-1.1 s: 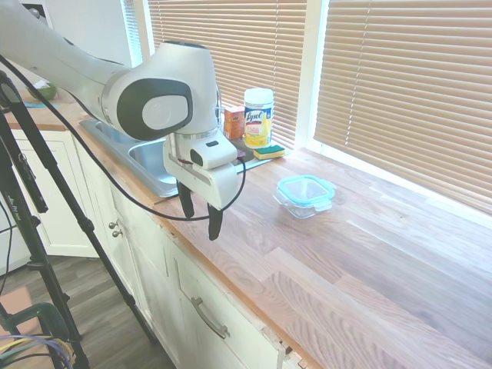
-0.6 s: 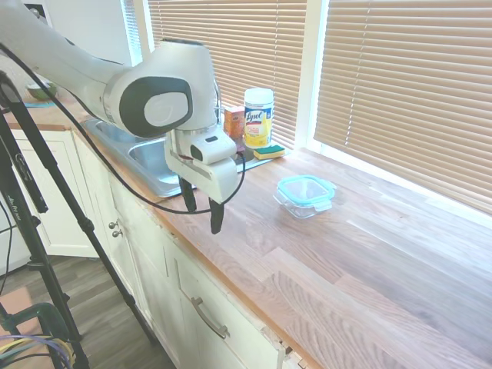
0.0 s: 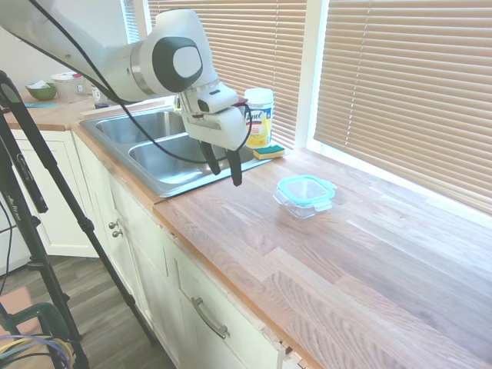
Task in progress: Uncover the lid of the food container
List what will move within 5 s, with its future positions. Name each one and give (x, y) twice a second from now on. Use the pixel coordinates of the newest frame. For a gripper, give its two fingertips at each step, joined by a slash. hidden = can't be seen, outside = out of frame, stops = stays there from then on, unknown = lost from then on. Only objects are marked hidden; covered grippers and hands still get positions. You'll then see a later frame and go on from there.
gripper: (240, 178)/(221, 170) (262, 155)/(249, 153) (280, 162)/(272, 166) (292, 163)/(283, 171) (285, 170)/(277, 180) (289, 172)/(281, 183) (296, 172)/(289, 183) (297, 172)/(291, 182) (297, 173)/(293, 180) (294, 176)/(293, 177) (296, 168)/(296, 168)

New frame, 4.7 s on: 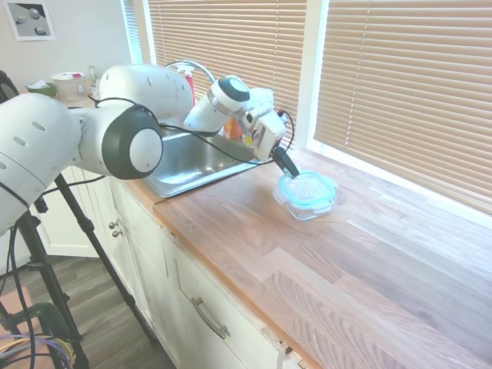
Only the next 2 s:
clear lid with turquoise rim: (307, 189) (310, 177) (324, 180) (338, 200) (341, 216)
gripper: (293, 174)/(293, 174) (301, 156)/(301, 156) (331, 154)/(331, 154) (352, 180)/(352, 180) (358, 208)/(358, 208)

